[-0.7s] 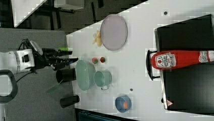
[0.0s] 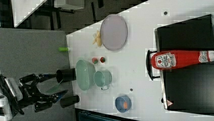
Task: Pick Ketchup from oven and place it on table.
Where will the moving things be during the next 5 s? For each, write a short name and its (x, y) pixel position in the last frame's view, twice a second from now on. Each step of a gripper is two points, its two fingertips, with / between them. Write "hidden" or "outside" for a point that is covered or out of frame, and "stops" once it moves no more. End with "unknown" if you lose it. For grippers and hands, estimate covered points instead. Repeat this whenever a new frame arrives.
red ketchup bottle: (181, 59) (181, 59) (181, 60) (181, 62) (182, 65) (180, 65) (173, 63) (164, 61) (145, 62) (126, 62) (110, 63)
black robot gripper: (57, 75)/(68, 90) (97, 66)/(107, 85) (130, 59)/(139, 80) (143, 57)/(147, 77) (155, 56)/(156, 73) (161, 54)/(160, 70) (155, 53)/(154, 70) (148, 51)/(148, 70) (132, 55)/(135, 70) (117, 59)/(122, 71) (104, 63)/(111, 72)

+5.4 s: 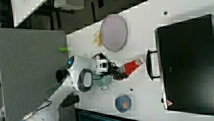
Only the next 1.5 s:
red ketchup bottle: (129, 69) (131, 70) (132, 72) (133, 73)
black robot gripper: (121, 68)/(128, 77) (106, 60)/(114, 69) (92, 52)/(100, 62) (83, 48)/(93, 58)

